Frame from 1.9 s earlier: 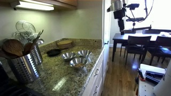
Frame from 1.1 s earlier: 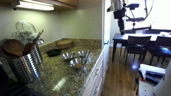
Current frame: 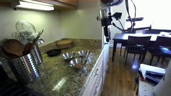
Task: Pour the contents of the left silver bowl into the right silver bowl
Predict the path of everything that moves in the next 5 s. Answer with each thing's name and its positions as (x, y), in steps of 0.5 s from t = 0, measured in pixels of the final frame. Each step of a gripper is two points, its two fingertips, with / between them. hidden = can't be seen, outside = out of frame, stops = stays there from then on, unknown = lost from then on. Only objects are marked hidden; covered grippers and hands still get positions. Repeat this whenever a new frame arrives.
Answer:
gripper: (109, 40)/(108, 42) (99, 45)/(96, 45) (90, 50)/(86, 51) (87, 52)/(84, 55) (89, 54)/(85, 57) (88, 55)/(84, 58) (86, 57)/(82, 59) (86, 58)/(82, 61) (85, 60)/(82, 62) (84, 61)/(83, 62) (83, 61)/(83, 61)

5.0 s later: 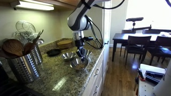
silver bowl: (80, 63) (80, 62) (79, 58) (80, 53) (82, 48) (86, 44) (89, 43) (88, 44) (87, 43) stops
brown food pieces: (80, 66) (81, 64) (81, 60) (81, 55) (83, 50) (87, 46) (89, 45) (89, 46) (88, 46) (88, 47) (87, 48)
gripper: (83, 61)/(83, 61) (84, 59)/(84, 59) (84, 55)/(84, 55) (83, 50)/(83, 51) (85, 46)/(85, 47) (91, 41)/(90, 41) (92, 40)/(92, 40) (90, 41)/(90, 41) (89, 38)/(89, 39) (88, 38)/(88, 39) (87, 39)/(87, 39)

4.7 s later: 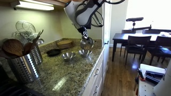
silver bowl: (87, 43) (86, 44) (85, 44) (85, 44) (85, 43) (85, 44) (85, 44) (85, 43) (88, 40) (89, 40) (87, 47)
brown food pieces: (87, 47) (86, 48) (86, 49) (85, 49) (85, 51) (85, 53) (85, 55) (85, 55) (85, 55) (85, 55) hidden
gripper: (88, 39)/(88, 39) (87, 39)/(87, 39) (84, 38)/(84, 39) (84, 38)/(84, 39) (84, 38)/(85, 38) (84, 38)/(84, 39) (83, 37)/(83, 38) (84, 37)/(84, 38) (88, 34)/(88, 35) (89, 35)/(89, 36) (86, 43)/(86, 43)

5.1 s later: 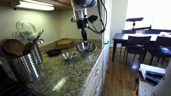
silver bowl: (86, 49) (87, 54) (87, 58) (84, 59) (82, 60) (81, 60) (80, 59) (80, 59) (80, 60) (81, 61) (81, 62)
gripper: (86, 45)/(86, 45) (87, 54)/(88, 54) (86, 55)/(86, 55) (82, 55)/(82, 55) (81, 55)/(81, 55) (81, 55)/(81, 55) (80, 54)/(80, 54) (81, 54)/(81, 55) (82, 56)/(82, 57) (81, 55)/(81, 58) (82, 52)/(81, 57)

